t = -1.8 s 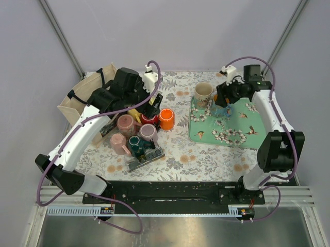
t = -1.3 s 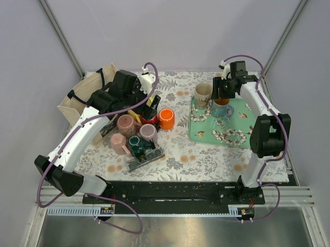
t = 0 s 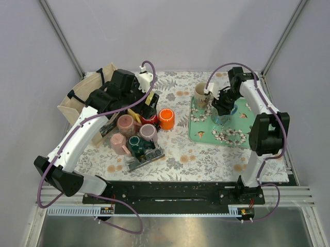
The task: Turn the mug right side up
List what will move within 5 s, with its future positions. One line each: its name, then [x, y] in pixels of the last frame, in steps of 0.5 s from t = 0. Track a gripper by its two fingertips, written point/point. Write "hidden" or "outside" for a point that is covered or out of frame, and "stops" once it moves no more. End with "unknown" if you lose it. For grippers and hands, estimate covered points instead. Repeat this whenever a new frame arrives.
blue mug with yellow interior: [222, 114] [223, 114] [223, 112] [221, 103] stops
pale yellow-green mug: [148, 99] [148, 99] [148, 99] [148, 99] [148, 99] [148, 99] [148, 99] [148, 99] [150, 100] [164, 104] [173, 104]
robot's left gripper: [142, 102]/[156, 112] [143, 102]/[157, 113] [143, 102]/[157, 113] [143, 102]/[157, 113] [143, 102]/[157, 113] [139, 115]/[151, 126] [150, 112]/[160, 123] [146, 77]/[161, 85] [140, 90]/[154, 95] [156, 96]/[170, 101] [157, 94]/[172, 99]
robot's right gripper: [219, 116]/[221, 109] [214, 109]/[220, 105] [217, 111]/[218, 110] [216, 102]/[216, 102] [216, 104]/[220, 100] [208, 94]/[221, 84] [202, 111]/[212, 102] [200, 116]/[208, 109] [200, 116]/[208, 110] [199, 115]/[207, 111] [188, 111]/[196, 104]

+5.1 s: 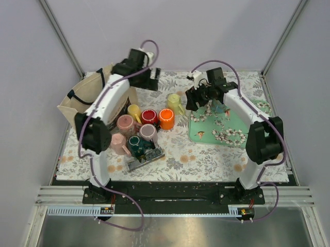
pale yellow-green mug: [175, 104] [175, 104] [175, 104] [171, 93] [167, 87] [165, 94] [166, 107] [167, 128] [172, 136] stops
robot's left gripper: [141, 86]/[158, 89] [120, 83]/[139, 89] [120, 86]/[139, 92] [122, 89]/[139, 99] [134, 85]/[145, 102] [158, 86]/[159, 89] [158, 96]/[159, 98] [162, 122]/[163, 123] [164, 133]/[165, 134] [165, 133]/[167, 135] [161, 126]/[169, 132]
robot's right gripper: [186, 109]/[194, 101] [181, 113]/[187, 105] [181, 110]/[183, 108] [181, 107]/[182, 105] [174, 97]/[175, 96] [173, 102]/[173, 102] [179, 97]/[184, 93] [206, 94]/[217, 88] [213, 96]/[226, 89] [201, 113]/[210, 103] [190, 118]/[197, 107]

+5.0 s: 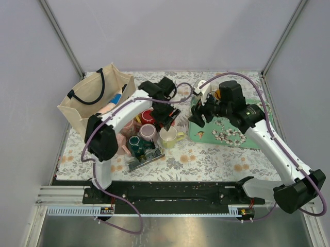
pale yellow-green mug: [170, 137] [170, 137] [170, 137] [186, 130] [203, 123] [228, 113] [239, 107] [238, 105] stops
robot's left gripper: [159, 123]/[168, 130] [124, 93]/[139, 100] [111, 104]/[127, 111] [114, 104]/[130, 110] [123, 103]/[137, 109] [127, 104]/[140, 110] [126, 103]/[140, 109] [126, 103]/[139, 109] [126, 103]/[139, 109] [127, 103]/[140, 110] [122, 101]/[137, 108]
robot's right gripper: [189, 119]/[196, 108] [164, 140]/[170, 128] [156, 140]/[164, 132] [167, 138]/[167, 138] [194, 128]/[195, 127] [236, 110]/[237, 109] [236, 107]/[236, 107] [234, 106]/[235, 105] [234, 105]/[234, 105] [233, 104]/[237, 100] [214, 100]/[221, 89]

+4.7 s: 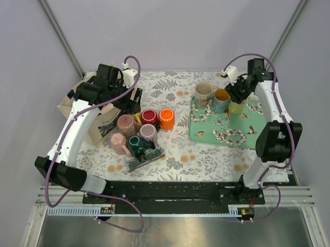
dark green mug: [137, 146] [137, 146] [137, 146] [137, 146] [137, 146] [136, 143] [144, 127] [152, 105] [156, 99] [159, 105] [163, 121]
red mug: [150, 118] [150, 118] [150, 118] [150, 118] [150, 116] [150, 112] [150, 111] [151, 111] hidden hidden [151, 111]
lilac mug: [148, 134] [148, 134] [148, 134] hidden hidden hidden [154, 126] stops
robot's left gripper: [127, 104]/[140, 110] [114, 91]/[133, 100] [111, 100]/[129, 109] [102, 124]/[120, 133] [98, 127]/[117, 135] [101, 126]/[119, 134] [107, 111]/[124, 121] [124, 99]/[134, 117] [149, 96]/[152, 101] [151, 99]/[151, 101] [158, 115]/[159, 116]
robot's right gripper: [232, 101]/[237, 94] [178, 112]/[185, 101] [153, 131]/[157, 123] [145, 149]/[145, 139] [145, 149]/[145, 139] [145, 146]/[145, 144] [154, 137]/[154, 135] [161, 103]/[161, 103] [161, 109]/[161, 109] [175, 94]/[175, 97] [201, 99]/[215, 93]

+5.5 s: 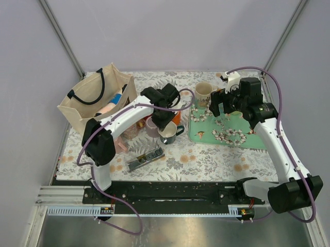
dark green mug: [169, 133] [171, 134] [172, 135] [172, 135] [176, 135] [184, 134] [193, 134] [222, 128] [249, 119] [253, 112] [254, 108]
robot's left gripper: [161, 129]/[162, 130] [162, 132]/[163, 133] [164, 132]/[168, 135] [153, 113]/[163, 120] [112, 103]/[131, 105] [95, 107]/[115, 106] [103, 99]/[121, 98] [114, 81]/[130, 79] [118, 76]/[133, 76] [119, 76]/[134, 79] [122, 77]/[137, 82]
robot's right gripper: [210, 108]/[226, 101] [208, 111]/[224, 104] [204, 113]/[219, 106] [189, 128]/[197, 116] [167, 144]/[172, 132] [165, 144]/[169, 138] [181, 141]/[181, 141] [219, 133]/[219, 133] [251, 111]/[251, 111] [252, 108]/[252, 108] [252, 108]/[252, 108]

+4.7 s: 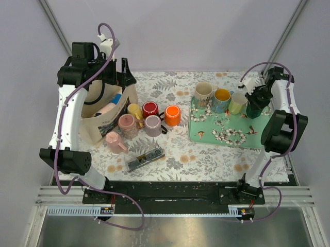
robot's left gripper: [120, 77]/[135, 80] [124, 79]/[139, 84] [125, 84]/[140, 88] [113, 48]/[122, 43] [78, 17]/outside [78, 9]/outside [115, 75]/[122, 67] [107, 107]/[123, 107] [106, 126]/[117, 139] [107, 115]/[116, 134] [115, 128]/[122, 143]
robot's right gripper: [252, 109]/[252, 109] [252, 107]/[252, 107] [253, 109]/[257, 104] [244, 97]/[252, 90] [221, 106]/[228, 101] [216, 104]/[223, 99] [186, 121]/[190, 112] [168, 137]/[170, 126] [162, 134]/[165, 125] [168, 137]/[171, 126] [169, 137]/[172, 127]

